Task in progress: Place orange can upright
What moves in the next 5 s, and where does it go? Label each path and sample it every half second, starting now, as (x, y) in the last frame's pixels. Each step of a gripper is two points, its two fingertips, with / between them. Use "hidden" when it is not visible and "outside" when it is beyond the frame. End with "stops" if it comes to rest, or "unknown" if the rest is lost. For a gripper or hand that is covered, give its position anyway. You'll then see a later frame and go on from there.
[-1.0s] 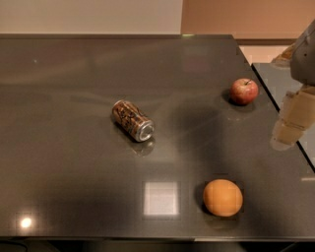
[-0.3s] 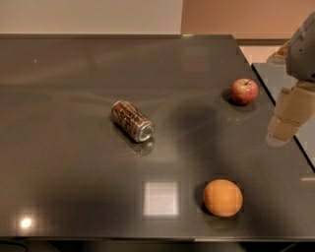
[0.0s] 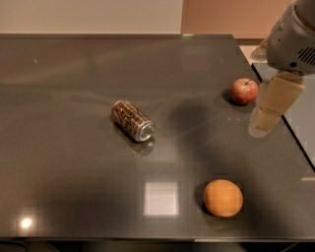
gripper: (255, 134)/(253, 57) (216, 123)/(221, 56) (177, 118)/(188, 56) (145, 114)/(174, 64) (118, 111)/(167, 72) (106, 116)/(158, 79) (94, 122)/(150, 87) (99, 121)/(155, 89) (104, 121)/(159, 92) (109, 125)/(156, 99) (123, 127)/(147, 110)

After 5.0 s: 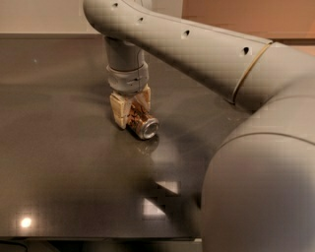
orange can: (138, 118) (139, 112) (140, 95) (141, 81) (142, 75) (143, 82) (142, 92) (143, 98) (146, 106) (149, 110) (152, 111)
gripper: (123, 127)/(147, 110) (122, 120)/(146, 104) (122, 101)/(141, 87) (123, 85)/(137, 71) (125, 77)/(138, 64) (127, 85)/(139, 68) (129, 96)/(140, 76) (131, 102)/(141, 82) (134, 110)/(144, 90) (139, 113)/(148, 94) (141, 115)/(151, 95)

